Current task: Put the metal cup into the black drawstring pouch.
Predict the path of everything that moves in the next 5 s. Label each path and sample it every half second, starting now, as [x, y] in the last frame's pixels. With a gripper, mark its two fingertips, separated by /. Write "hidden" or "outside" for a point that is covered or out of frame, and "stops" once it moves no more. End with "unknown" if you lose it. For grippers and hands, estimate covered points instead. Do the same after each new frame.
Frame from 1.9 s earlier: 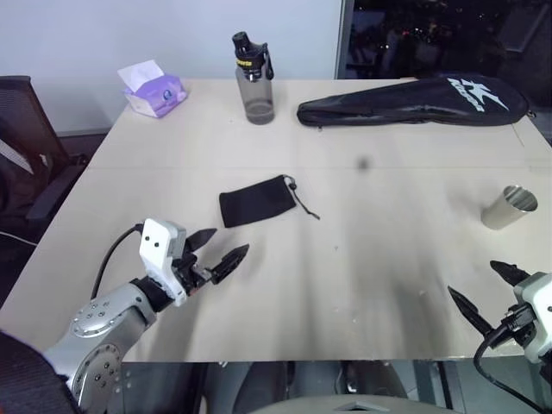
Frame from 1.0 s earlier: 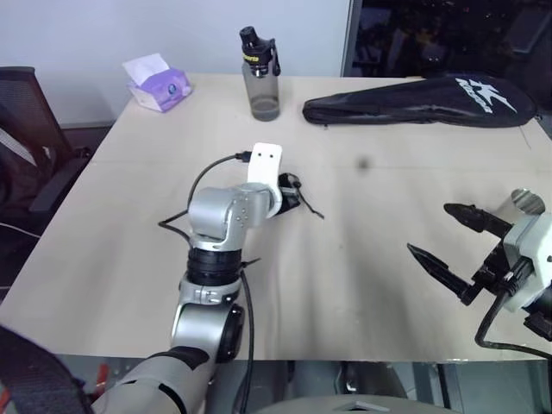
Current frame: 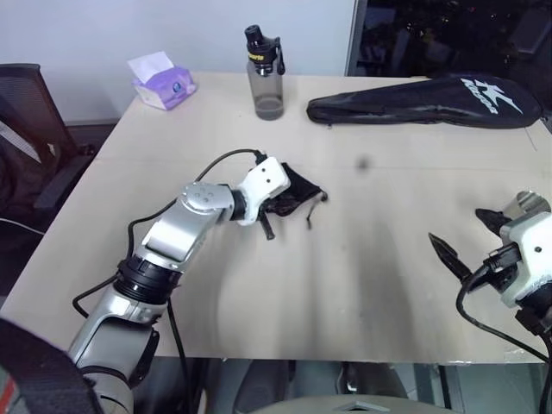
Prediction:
black drawstring pouch: [284, 190] [293, 176] [296, 176] [298, 179] [299, 182] [292, 196] [292, 196] [292, 194] [292, 193] [291, 191] [290, 187]
metal cup: [522, 214] [515, 209] [521, 208] [439, 203] [358, 198] [370, 221] [373, 222] stops
left gripper: [295, 195]/[298, 200] [308, 184]/[310, 188] [312, 183]/[315, 188] [313, 184]/[315, 189] [313, 185]/[315, 191] [300, 204]/[308, 223] [298, 192]/[306, 213] [298, 195]/[308, 215] [294, 196]/[303, 214] [293, 194]/[301, 211] [296, 194]/[301, 204]
right gripper: [429, 233]/[475, 210] [494, 213]/[516, 191] [512, 211]/[521, 201] [433, 207]/[443, 200] [353, 204]/[366, 198] [362, 228]/[376, 223] [366, 227]/[379, 223] stops

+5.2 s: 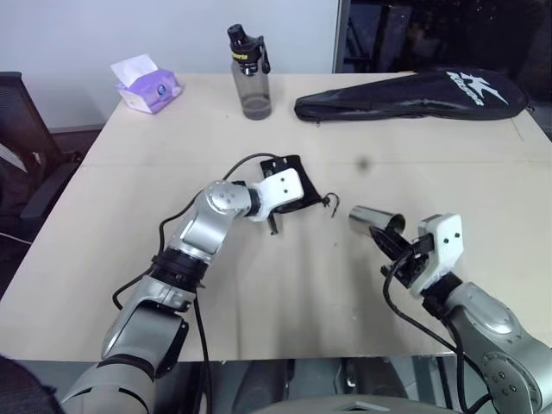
black drawstring pouch: [289, 185] [289, 180] [293, 180] [295, 180] [301, 182] [300, 182] [299, 183] [300, 183] [304, 182] [300, 178] [291, 173]
metal cup: [377, 222] [370, 221] [356, 213] [334, 202] [317, 200] [310, 196] [305, 194] [304, 193] [308, 192] [304, 186] [296, 177]
left gripper: [298, 195]/[301, 200] [297, 190]/[300, 196] [302, 188]/[305, 193] [309, 184]/[311, 189] [321, 185]/[323, 191] [314, 183]/[316, 188] [306, 178]/[308, 183] [305, 171]/[310, 181] [310, 187]/[318, 200] [304, 181]/[309, 188] [293, 163]/[297, 169]
right gripper: [369, 226]/[383, 223] [362, 226]/[376, 222] [348, 219]/[362, 214] [327, 209]/[340, 204] [307, 211]/[320, 204] [307, 207]/[322, 198] [309, 204]/[327, 191] [325, 219]/[351, 196] [329, 225]/[355, 201] [332, 217]/[352, 200] [338, 203]/[346, 196]

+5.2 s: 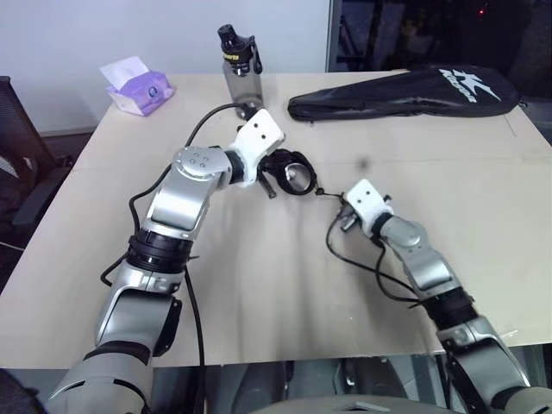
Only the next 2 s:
black drawstring pouch: [287, 171] [298, 180] [308, 186] [300, 181] [295, 179]
metal cup: [292, 174] [300, 185] [309, 190] [302, 186] [297, 184]
left gripper: [289, 156]/[292, 161] [306, 152]/[322, 173] [346, 151]/[361, 178] [336, 175]/[345, 190] [323, 198]/[327, 204]
right gripper: [340, 197]/[343, 194] [361, 166]/[365, 162] [362, 148]/[367, 143] [403, 154]/[407, 150] [430, 173]/[434, 169]

